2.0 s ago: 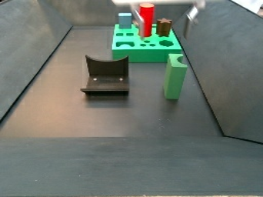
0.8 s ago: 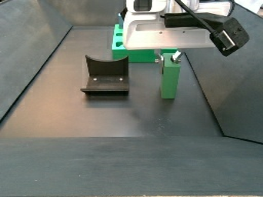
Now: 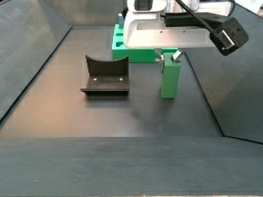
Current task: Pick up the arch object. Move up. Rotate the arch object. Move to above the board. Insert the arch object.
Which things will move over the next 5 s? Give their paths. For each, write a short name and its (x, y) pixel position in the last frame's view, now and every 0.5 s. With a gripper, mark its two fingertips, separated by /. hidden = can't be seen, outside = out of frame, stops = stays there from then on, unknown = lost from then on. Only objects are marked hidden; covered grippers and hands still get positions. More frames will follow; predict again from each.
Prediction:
green arch block: (171, 75) (172, 67) (173, 47) (175, 20) (176, 8) (176, 7) (175, 7) (175, 7) (174, 14) (172, 26) (170, 38)
gripper: (159, 71)/(173, 71) (160, 63)/(175, 62) (160, 44)/(175, 44) (162, 13)/(179, 13) outside outside/(181, 1) outside/(180, 1) outside/(178, 1) outside/(176, 2) (171, 1)/(175, 5) (166, 28)/(169, 34)

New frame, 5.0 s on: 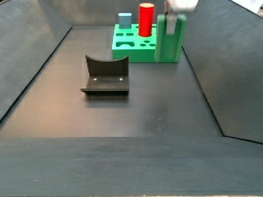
green arch block: (170, 38) (167, 56) (165, 67) stops
gripper: (166, 28)/(169, 34) (163, 48)/(166, 55) (161, 58)/(163, 65) (160, 54)/(165, 70) (162, 38)/(168, 52) (161, 33)/(173, 48) (156, 35)/(178, 47) (153, 36)/(182, 45) (151, 38)/(183, 43) (150, 40)/(183, 41) (150, 53)/(181, 53)

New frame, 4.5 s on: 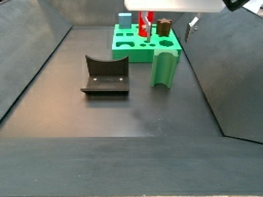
green arch block: (164, 68) (164, 68) (165, 67) (163, 49) (163, 24) (163, 2) hidden hidden hidden hidden hidden
gripper: (150, 40)/(183, 41) (150, 53)/(181, 53) (156, 65)/(170, 65) (154, 47)/(168, 48) (154, 20)/(169, 22) outside outside outside outside stops

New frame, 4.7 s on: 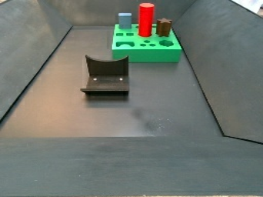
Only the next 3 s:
green arch block: hidden hidden hidden hidden (129, 6) (125, 22) (125, 27)
gripper: outside outside outside outside (122, 1)/(135, 0) (119, 22)/(131, 22) (119, 26)/(130, 26)

